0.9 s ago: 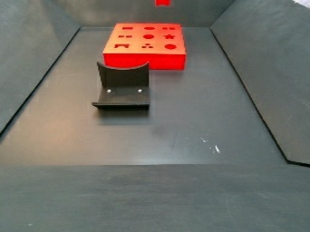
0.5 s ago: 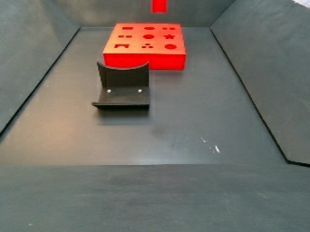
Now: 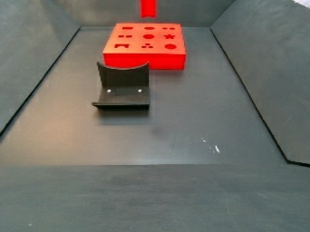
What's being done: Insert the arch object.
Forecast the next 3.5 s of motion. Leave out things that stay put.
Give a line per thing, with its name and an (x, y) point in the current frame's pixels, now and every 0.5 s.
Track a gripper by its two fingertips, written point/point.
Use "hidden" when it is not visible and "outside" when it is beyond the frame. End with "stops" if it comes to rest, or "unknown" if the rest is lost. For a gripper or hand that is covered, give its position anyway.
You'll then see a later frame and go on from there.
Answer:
red arch peg: (148, 8) (139, 13) (129, 19) (121, 21) (116, 20) (118, 21) (121, 23) (122, 24)
robot gripper: outside outside outside outside outside outside (110, 4)/(129, 4) (110, 11)/(130, 11)

